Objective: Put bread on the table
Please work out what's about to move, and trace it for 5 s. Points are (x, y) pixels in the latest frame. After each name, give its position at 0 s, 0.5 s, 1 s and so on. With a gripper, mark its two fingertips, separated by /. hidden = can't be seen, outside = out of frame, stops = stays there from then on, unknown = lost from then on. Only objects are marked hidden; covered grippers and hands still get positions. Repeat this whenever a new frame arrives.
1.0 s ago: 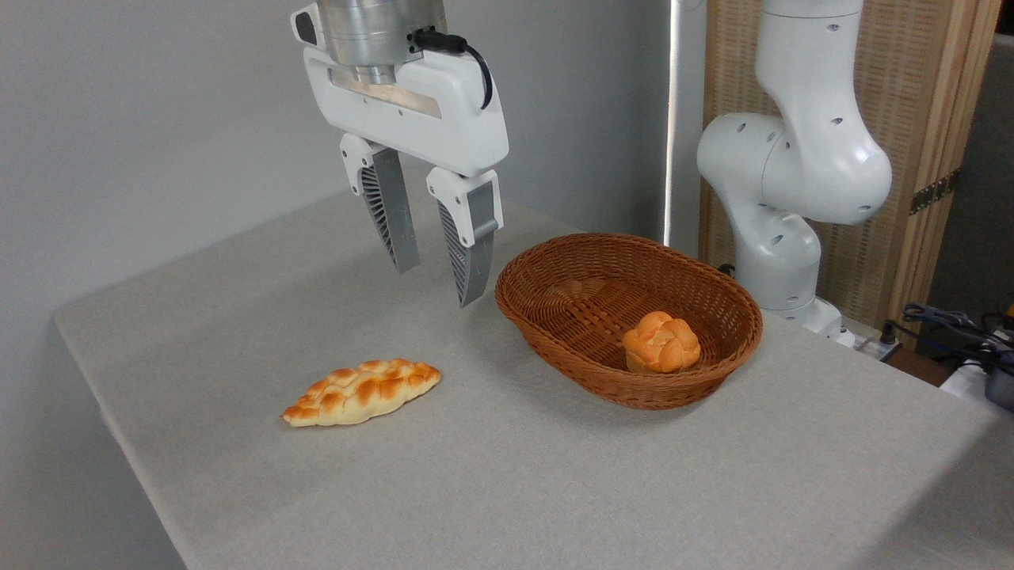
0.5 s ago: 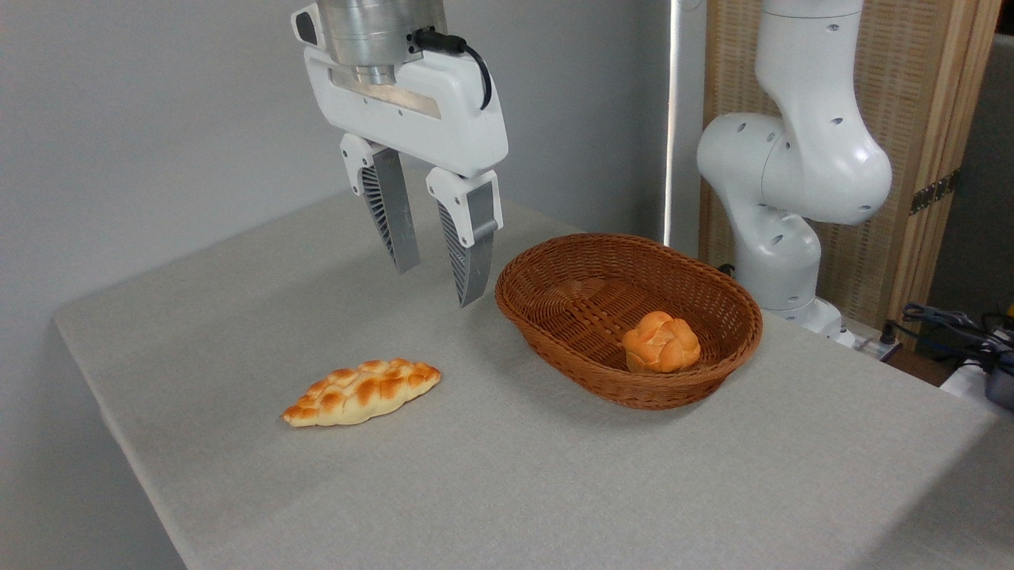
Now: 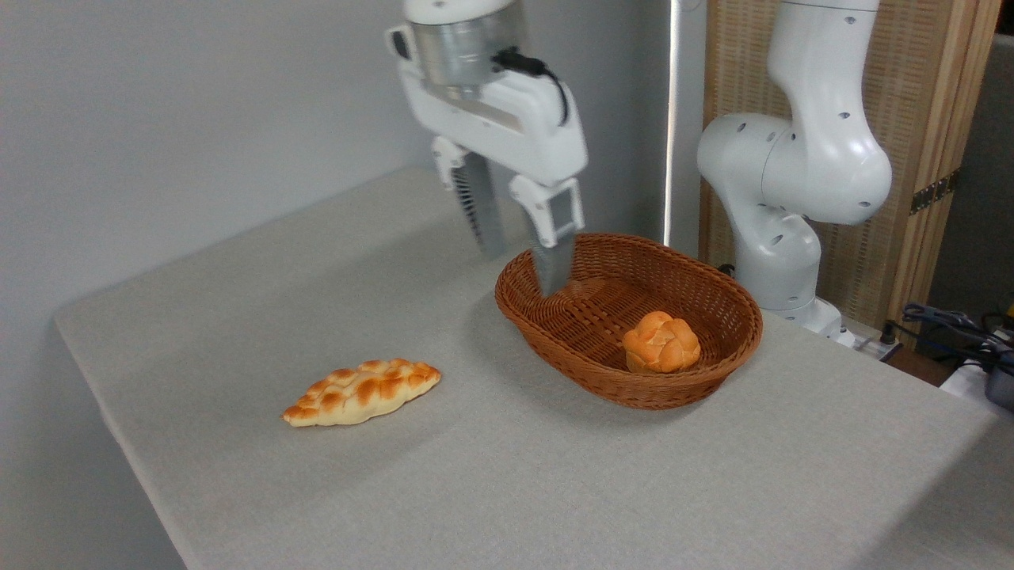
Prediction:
round orange bread bun: (661, 345) (661, 345) (658, 345) (657, 345) (658, 345) (659, 345) (660, 345) (642, 302) (543, 331) (469, 395) (480, 492)
robot gripper: (494, 258)/(551, 296) (618, 282)/(672, 318) (642, 324)/(686, 355) (646, 336)/(687, 365) (650, 337)/(684, 362) (655, 336)/(680, 356) (660, 336)/(676, 349) (642, 292)/(654, 303) (544, 315)/(554, 329) (473, 382)/(481, 398) (449, 368)/(473, 407)

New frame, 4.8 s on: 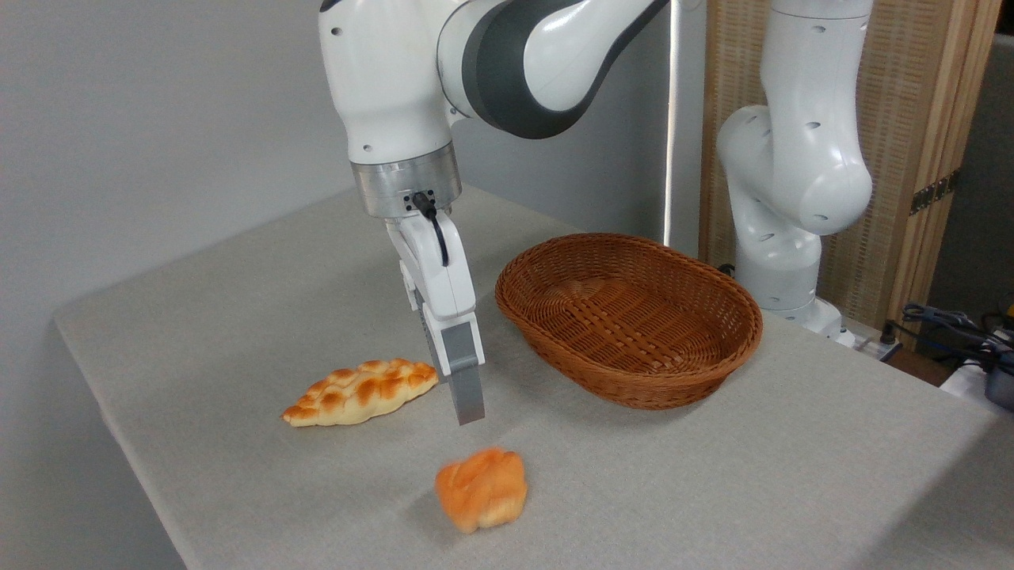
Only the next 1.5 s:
robot gripper: (455, 385)/(472, 423) (441, 344)/(475, 384) (402, 279)/(458, 315) (383, 268)/(439, 302)

